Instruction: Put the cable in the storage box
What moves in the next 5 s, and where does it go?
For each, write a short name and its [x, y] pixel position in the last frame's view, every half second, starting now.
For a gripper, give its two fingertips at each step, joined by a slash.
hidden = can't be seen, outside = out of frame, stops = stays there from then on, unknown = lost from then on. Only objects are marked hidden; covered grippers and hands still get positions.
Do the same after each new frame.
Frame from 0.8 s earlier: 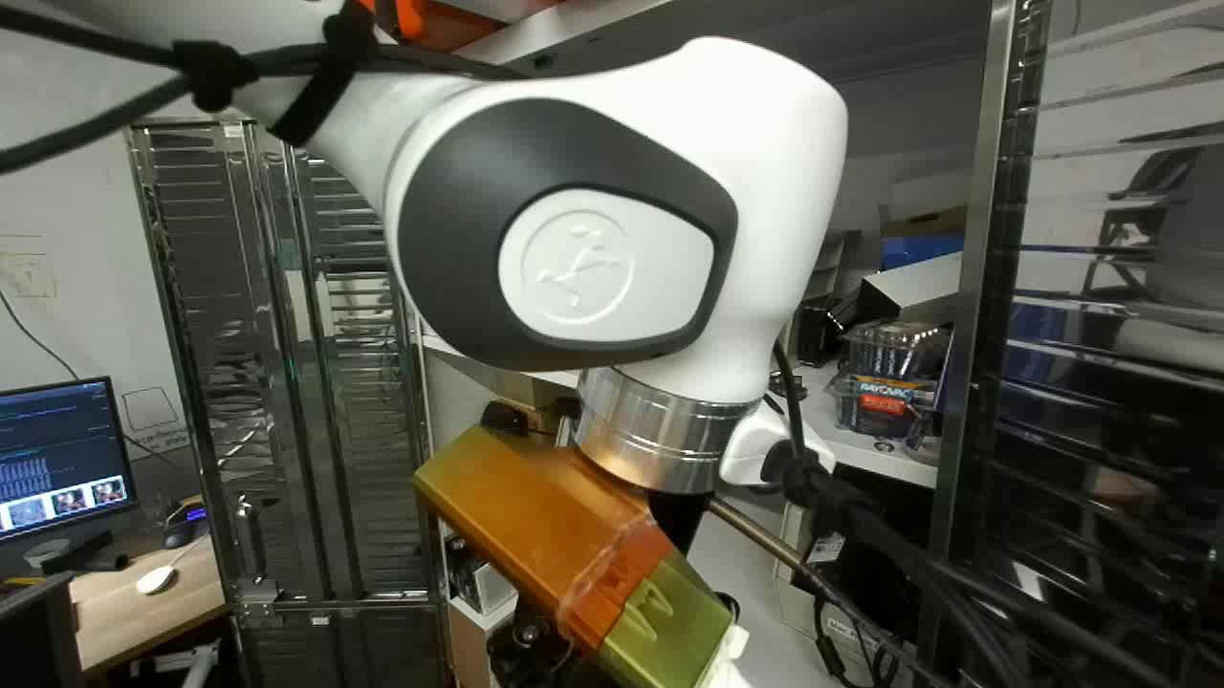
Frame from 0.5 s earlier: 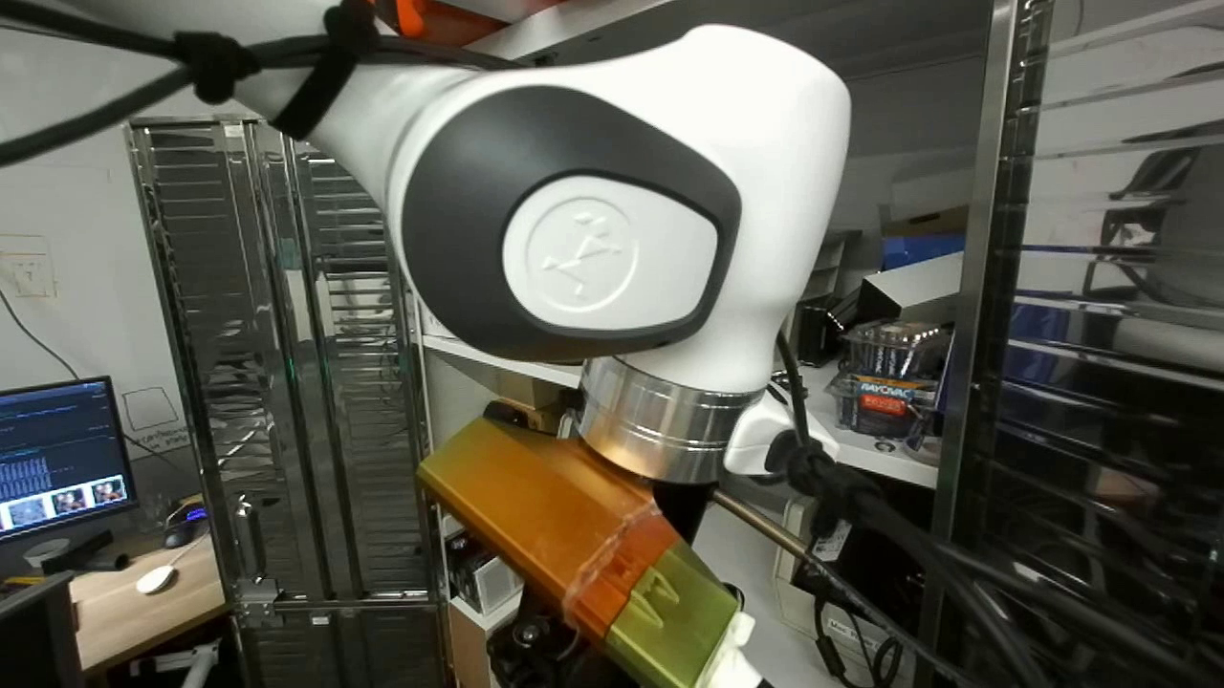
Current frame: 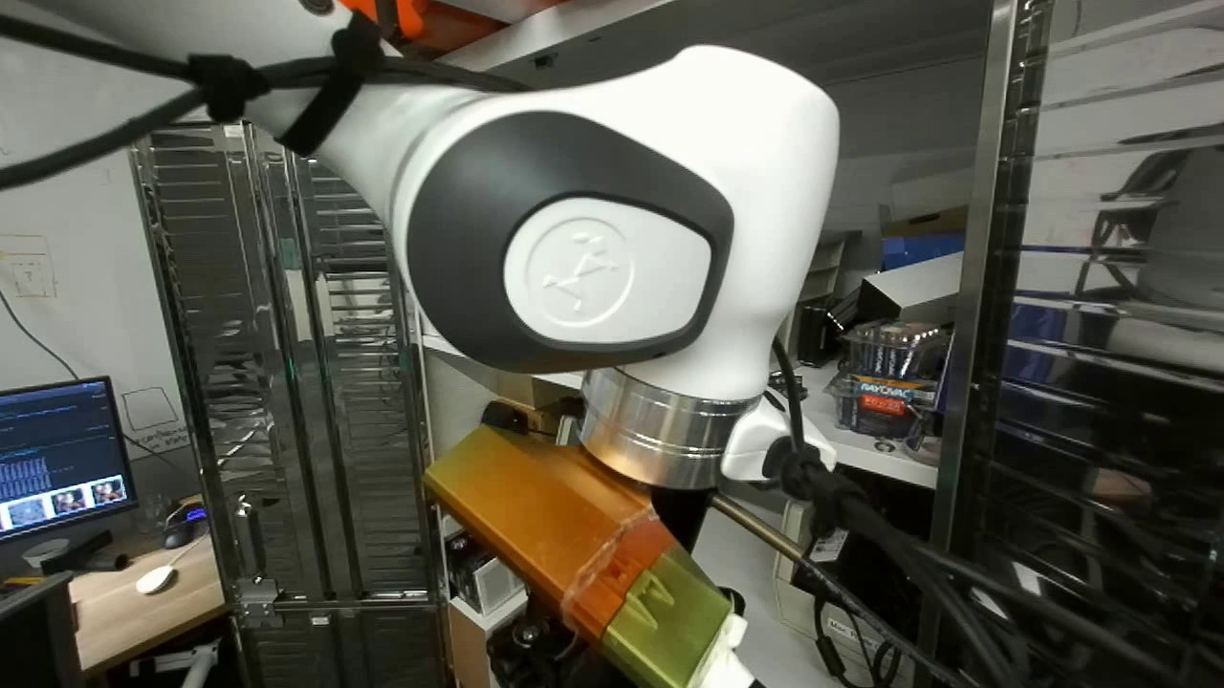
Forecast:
black cable with adapter: hidden [727, 399] [727, 399] [727, 399] [727, 399] [727, 399] [722, 398] [718, 398] [715, 393] [706, 365] [682, 329]
gripper: outside/[540, 626] [660, 577]/[574, 521] [704, 459]/[626, 423] [738, 419]/[666, 394] [747, 400]/[679, 382] [735, 407]/[668, 396] [704, 402]/[676, 397] [702, 401]/[676, 397] [694, 406]/[666, 404] [699, 343]/[673, 341] [661, 300]/[637, 297]

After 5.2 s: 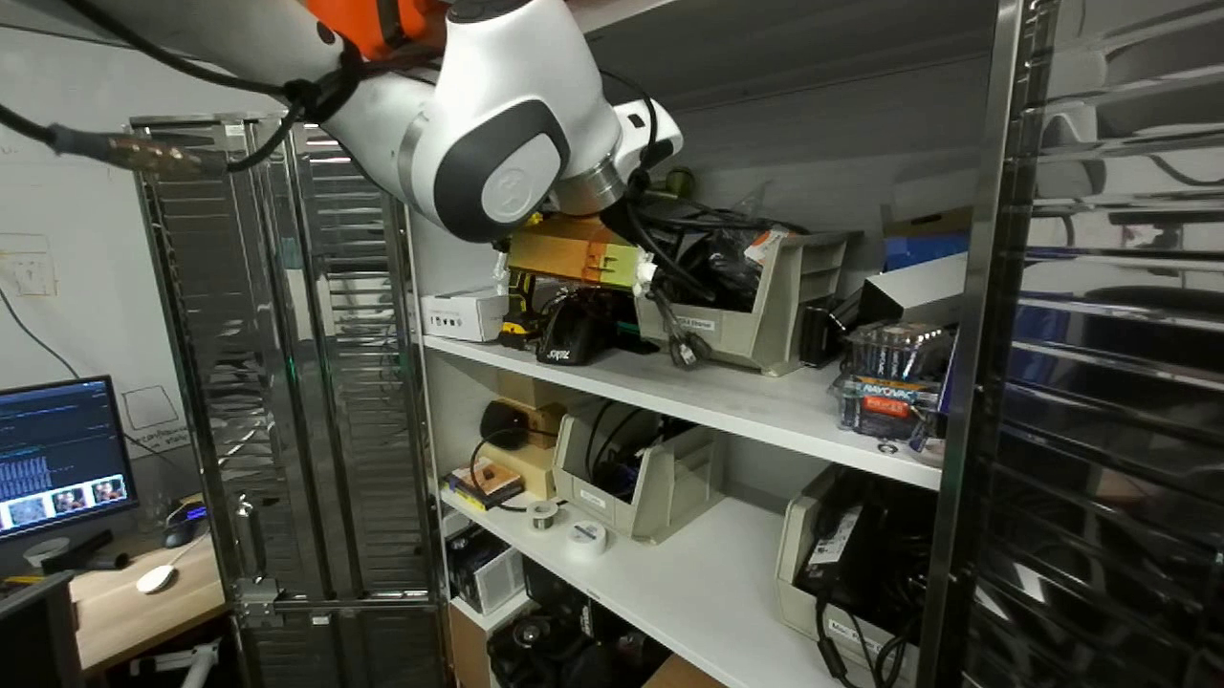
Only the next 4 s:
black cable with adapter: [669, 315] [676, 289] [682, 263] [694, 246] [731, 265] [741, 283] [734, 288] stops
gripper: [658, 283]/[635, 280] [662, 240]/[639, 237] [665, 199]/[642, 197] [714, 192]/[691, 192] [759, 208]/[737, 211] [784, 239]/[759, 243] [768, 214]/[712, 217] [752, 226]/[692, 226] [714, 265]/[648, 259]

